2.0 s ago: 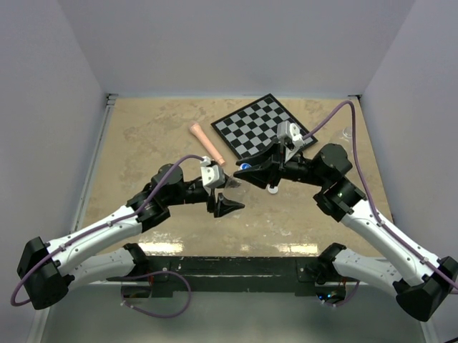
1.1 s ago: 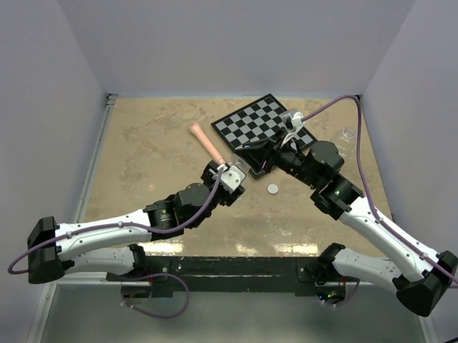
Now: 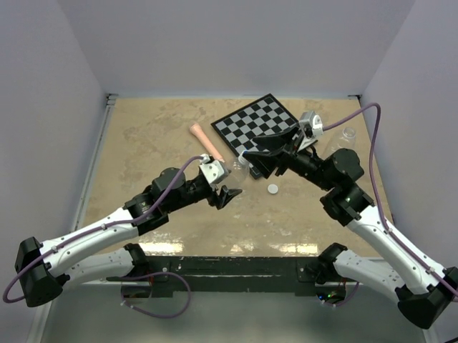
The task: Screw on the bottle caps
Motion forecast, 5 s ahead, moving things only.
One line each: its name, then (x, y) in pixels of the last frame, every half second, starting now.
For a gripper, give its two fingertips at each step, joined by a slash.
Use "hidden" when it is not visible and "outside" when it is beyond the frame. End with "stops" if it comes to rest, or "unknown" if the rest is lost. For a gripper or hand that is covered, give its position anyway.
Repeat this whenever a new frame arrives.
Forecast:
small clear bottle: (235, 174) (237, 177) (239, 179) (239, 175) (238, 165) (236, 157) (233, 157) (226, 159) (231, 181) (232, 190) (232, 193)
blue bottle cap: (244, 156) (247, 158) (249, 160) (249, 159) hidden hidden hidden (232, 137) (239, 162) (241, 174) (242, 178)
robot's left gripper: (231, 172)/(241, 189) (239, 177)/(246, 197) (241, 179)/(247, 198) (236, 174)/(247, 192) (230, 162)/(247, 174) (221, 153)/(238, 162) (218, 153)/(236, 163) (218, 157)/(232, 170) (234, 178)/(240, 197) (239, 187)/(241, 207) (241, 189)/(241, 210)
robot's right gripper: (244, 152)/(253, 138) (238, 163)/(243, 147) (239, 163)/(240, 156) (238, 157)/(240, 150) (241, 144)/(246, 139) (240, 137)/(246, 135) (238, 140)/(246, 135) (249, 144)/(262, 131) (243, 172)/(248, 150) (242, 181)/(243, 161) (241, 183)/(240, 166)

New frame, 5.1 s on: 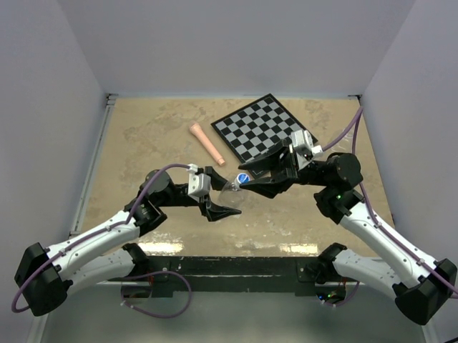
small clear bottle: (232, 194) (233, 194) (235, 195) (231, 189) (232, 188) (232, 184) (233, 169) (233, 163) stops
blue bottle cap: (243, 179) (244, 178) (244, 182) (241, 175) (242, 175) (241, 169) (234, 150) (232, 143) stops
robot's left gripper: (241, 189)/(241, 210) (243, 189)/(243, 210) (243, 187)/(248, 208) (235, 177)/(245, 196) (236, 178)/(246, 196) (234, 177)/(245, 195) (212, 164)/(231, 186) (162, 151)/(191, 164) (146, 152)/(175, 161) stops
robot's right gripper: (241, 183)/(239, 167) (239, 181)/(238, 175) (239, 185)/(238, 175) (238, 177)/(238, 168) (237, 180)/(239, 161) (236, 173)/(237, 167) (229, 152)/(233, 146) (227, 144)/(232, 140) (229, 142)/(234, 137) (224, 146)/(240, 134) (238, 135)/(262, 124)

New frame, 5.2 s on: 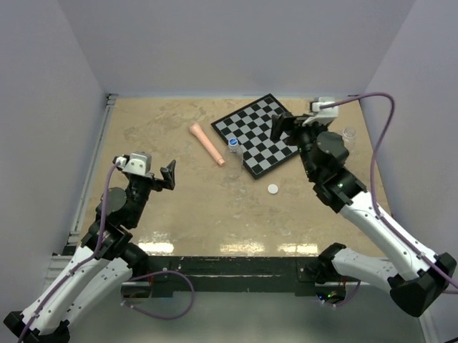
large clear labelled bottle: (338, 152) (338, 152) (338, 152) (338, 152) (338, 152) (338, 152) (336, 151) (318, 150) (299, 149) (282, 159) (279, 166)
robot's left gripper: (145, 153)/(174, 160) (143, 154)/(172, 160) (144, 154)/(173, 161) (145, 154)/(173, 162) (145, 154)/(174, 162) (148, 154)/(176, 163) (154, 155)/(181, 166) (170, 155)/(194, 172) (205, 160)/(222, 181) (237, 162)/(253, 185) (254, 161)/(270, 185)
robot's right gripper: (275, 115)/(304, 114) (329, 120)/(357, 131) (339, 130)/(363, 143) (334, 132)/(358, 143) (334, 134)/(357, 145) (340, 131)/(360, 141) (344, 132)/(358, 138) (341, 126)/(356, 131) (313, 130)/(327, 130) (297, 142)/(310, 140) (291, 150)/(303, 146)

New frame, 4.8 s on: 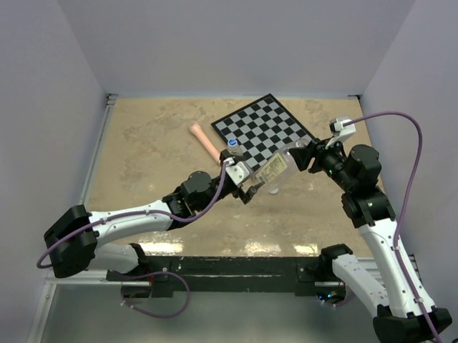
large clear labelled bottle: (278, 166) (279, 166) (281, 164) (288, 170) (316, 196) (349, 218) (357, 222) (359, 223) (358, 221) (347, 210) (335, 198)
robot's left gripper: (247, 158)/(264, 181) (258, 159)/(275, 182) (267, 155)/(285, 178) (271, 159)/(287, 180) (273, 167)/(286, 183) (251, 167)/(267, 184) (199, 155)/(219, 170) (174, 159)/(197, 173) (169, 159)/(193, 173) stops
robot's right gripper: (292, 148)/(305, 145) (290, 151)/(302, 147) (289, 151)/(301, 147) (295, 150)/(297, 149) (297, 152)/(297, 151) (292, 150)/(316, 152) (325, 158)/(346, 173) (344, 184)/(362, 204) (349, 193)/(364, 213) (335, 179)/(352, 197) (301, 162)/(322, 173)

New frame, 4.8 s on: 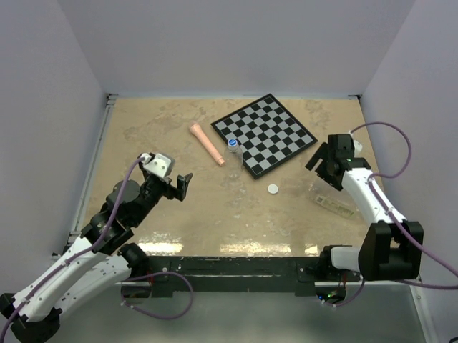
large clear labelled bottle: (336, 201) (334, 193) (331, 194) (329, 187) (333, 178) (332, 171) (329, 165) (327, 161) (325, 164) (330, 164) (338, 140)
robot's left gripper: (168, 160)/(191, 173) (169, 160)/(192, 173) (170, 160)/(193, 173) (170, 160)/(193, 174) (172, 160)/(194, 174) (173, 161)/(195, 175) (174, 161)/(196, 175) (175, 161)/(196, 175) (175, 161)/(196, 176) (175, 161)/(196, 176) (179, 162)/(199, 178)
robot's right gripper: (311, 169)/(331, 183) (313, 154)/(335, 168) (340, 183)/(355, 204) (330, 176)/(344, 196) (333, 165)/(350, 183) (328, 156)/(349, 166) (328, 142)/(351, 152) (332, 141)/(354, 153) (325, 150)/(345, 162) (327, 158)/(340, 166) (329, 139)/(346, 145)

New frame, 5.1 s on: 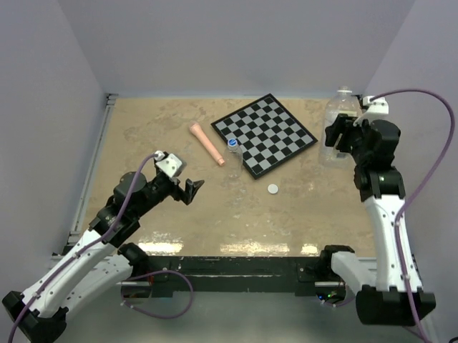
large clear labelled bottle: (340, 129) (319, 141) (352, 162) (356, 162) (355, 162) (355, 162) (341, 159) (311, 152) (274, 159) (244, 169) (243, 170)
white bottle cap: (273, 189) (273, 189) (273, 189) (273, 189) hidden hidden hidden (230, 164) (216, 164) (205, 165) (206, 167)
robot's left gripper: (184, 163)/(203, 180) (215, 168)/(230, 185) (252, 175)/(267, 190) (265, 177)/(278, 192) (268, 179)/(280, 193) (273, 186)/(280, 193) (264, 188)/(271, 195) (234, 161)/(241, 169) (194, 152)/(201, 158) (204, 160)/(207, 167) (207, 163)/(209, 171)
robot's right gripper: (329, 129)/(349, 131) (311, 151)/(332, 141) (338, 166)/(364, 161) (341, 165)/(367, 161) (340, 165)/(366, 161) (340, 165)/(366, 161) (338, 166)/(364, 161) (304, 162)/(325, 146) (263, 169)/(272, 149) (252, 185)/(259, 165) (249, 185)/(256, 166)

